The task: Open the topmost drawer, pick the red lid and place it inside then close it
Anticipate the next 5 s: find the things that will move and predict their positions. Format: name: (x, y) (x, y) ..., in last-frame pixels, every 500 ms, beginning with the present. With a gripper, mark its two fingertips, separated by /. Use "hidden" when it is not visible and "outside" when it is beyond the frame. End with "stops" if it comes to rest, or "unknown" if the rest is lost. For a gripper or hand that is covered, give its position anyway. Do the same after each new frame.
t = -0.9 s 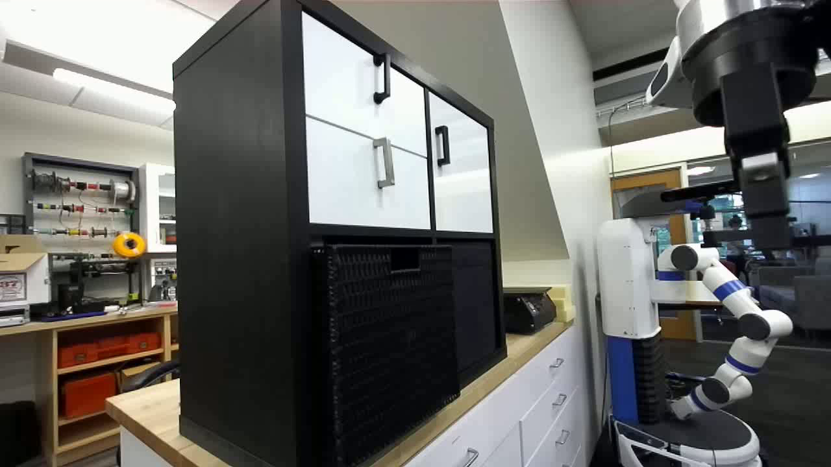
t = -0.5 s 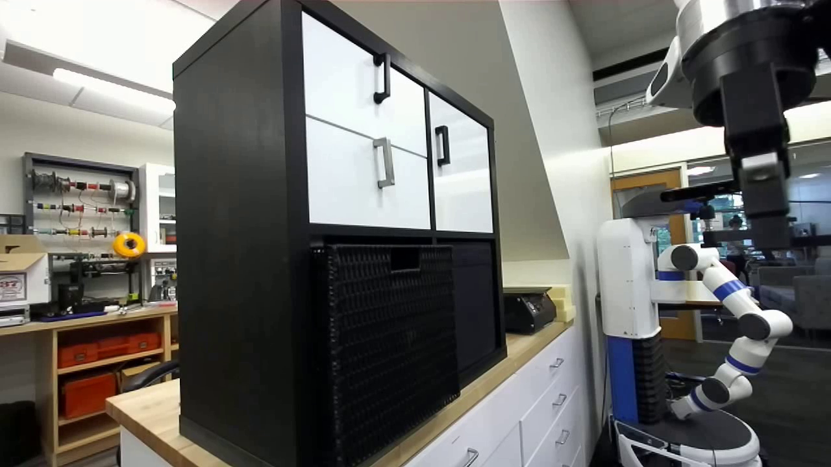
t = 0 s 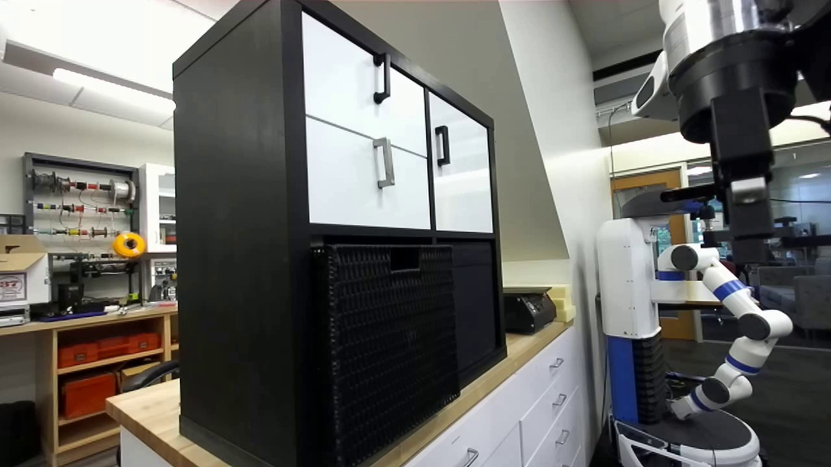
gripper: (749, 262)/(752, 239) (649, 306)/(649, 310) (567, 318)/(556, 332) (534, 321)/(520, 337) (534, 321)/(520, 336) (521, 320)/(507, 335) (469, 296)/(458, 309) (419, 265)/(416, 278) (382, 243)/(390, 261) (363, 246)/(377, 271) (352, 261)/(368, 288)

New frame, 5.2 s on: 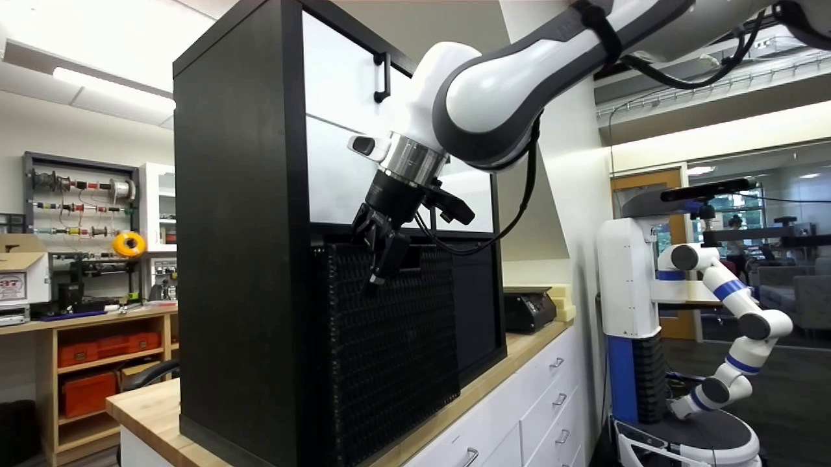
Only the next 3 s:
black woven basket: (386, 346) (387, 347) (389, 348) (393, 349) (402, 352) stops
gripper: (349, 270)/(365, 297) (346, 274)/(354, 289) (352, 285)/(353, 287) (366, 284)/(367, 285) (392, 285)/(393, 286) (407, 267)/(421, 275) (428, 248)/(448, 250)

